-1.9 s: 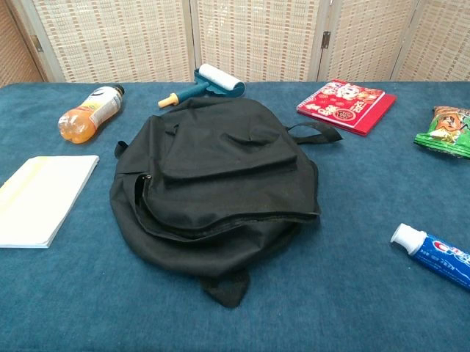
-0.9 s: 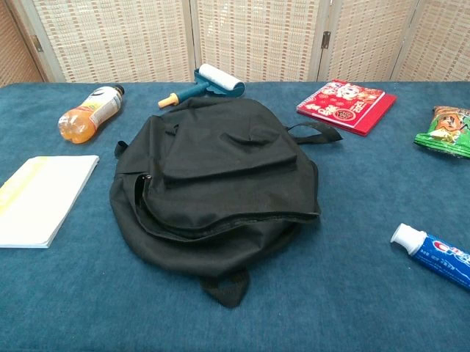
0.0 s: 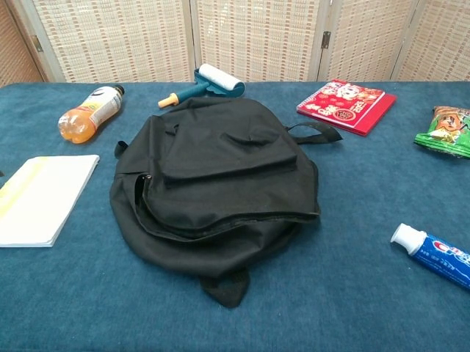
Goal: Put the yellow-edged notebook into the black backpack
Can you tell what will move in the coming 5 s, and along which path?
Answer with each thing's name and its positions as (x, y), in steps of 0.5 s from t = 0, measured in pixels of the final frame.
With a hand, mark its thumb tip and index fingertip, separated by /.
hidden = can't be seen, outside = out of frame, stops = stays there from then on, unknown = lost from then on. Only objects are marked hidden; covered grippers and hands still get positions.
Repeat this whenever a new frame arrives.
yellow-edged white notebook: (40, 199) (57, 197) (57, 197) (57, 197) (59, 196) (65, 193) (74, 184) (73, 177) (73, 169) (73, 162) (67, 161)
left robot hand: (0, 241)/(4, 175) (4, 238)/(45, 173) (0, 246)/(32, 186) (0, 248)/(36, 194) (4, 238)/(48, 196) (14, 235)/(56, 188) (33, 218)/(65, 175) (43, 206)/(71, 168) (49, 193)/(69, 163) (49, 182)/(55, 163) (42, 178)/(43, 168)

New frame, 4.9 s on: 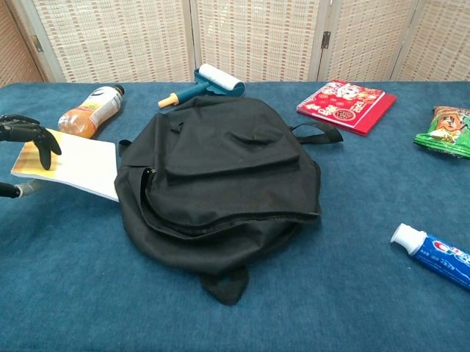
yellow-edged white notebook: (70, 161) (55, 161) (46, 158) (38, 139) (50, 132) (43, 129) (45, 130) (49, 122) (58, 115) (73, 113) (114, 109)
black backpack: (218, 185) (218, 185) (218, 185) (218, 185) (218, 185) (217, 183) (217, 185) (216, 185) (214, 175) (211, 165) (188, 156)
left robot hand: (44, 180)/(47, 169) (32, 169)/(26, 163) (10, 153)/(2, 146) outside outside outside outside outside outside (0, 92)/(0, 67) (44, 93)/(40, 70)
right robot hand: outside outside (444, 192)/(386, 92) (312, 202)/(272, 144) (267, 223)/(234, 178) (251, 210)/(234, 188) (252, 191)/(237, 174) (233, 147)/(225, 130) (203, 96)/(205, 77) (178, 71)/(184, 53) (145, 45)/(155, 29)

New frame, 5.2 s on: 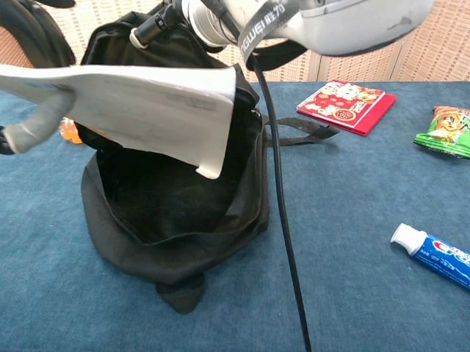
yellow-edged white notebook: (134, 107) (161, 165) (168, 172) (174, 168) (169, 162) (152, 156) (151, 159) (147, 160) (147, 165) (153, 175) hidden
black backpack: (175, 153) (168, 153) (164, 152) (165, 152) (167, 156) (169, 161) (170, 163) (170, 168) (174, 182) (177, 189) (179, 188)
left robot hand: (69, 94)/(62, 72) (121, 163)/(120, 150) (146, 198)/(144, 185) (157, 199)/(159, 184) (158, 202)/(156, 177) (147, 205)/(175, 140) (120, 192)/(142, 106) (54, 177)/(69, 116) (21, 175)/(31, 107) (8, 166)/(18, 98) outside
right robot hand: (132, 34)/(145, 18) (127, 32)/(141, 18) (121, 31)/(137, 18) (122, 32)/(138, 18) (129, 45)/(145, 27) (142, 53)/(157, 37) (147, 58)/(161, 42) (151, 71)/(161, 52) (166, 104)/(167, 77) (177, 145)/(169, 86) (271, 113)/(254, 35)

